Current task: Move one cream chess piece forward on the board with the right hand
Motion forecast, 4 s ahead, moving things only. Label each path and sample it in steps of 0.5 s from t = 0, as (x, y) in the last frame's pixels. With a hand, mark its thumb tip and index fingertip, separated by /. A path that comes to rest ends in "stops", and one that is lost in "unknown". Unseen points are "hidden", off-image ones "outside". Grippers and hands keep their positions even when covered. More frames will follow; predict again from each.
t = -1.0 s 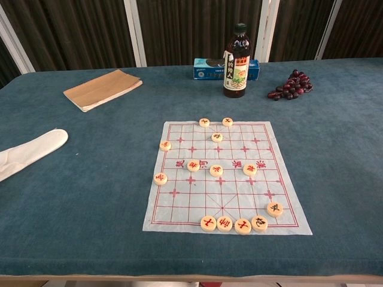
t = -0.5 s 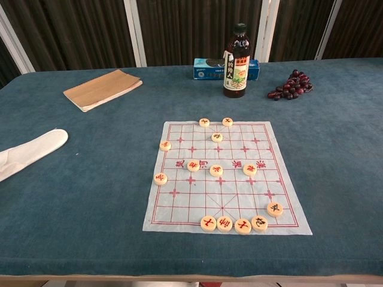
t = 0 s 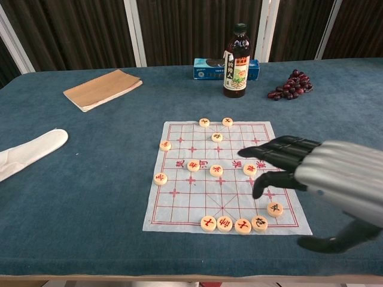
cream chess piece with red character: (243, 226) (243, 226) (243, 226) (243, 226) (244, 223) (238, 210) (228, 201) (224, 205) (222, 207)
right robot hand: (299, 242)/(256, 197) (265, 240)/(236, 207) (257, 234)/(240, 212) (253, 236)/(238, 217) (250, 232)/(238, 215) (243, 218)/(233, 201) (232, 208)/(220, 189) (229, 208)/(208, 182) (309, 186)/(275, 126)

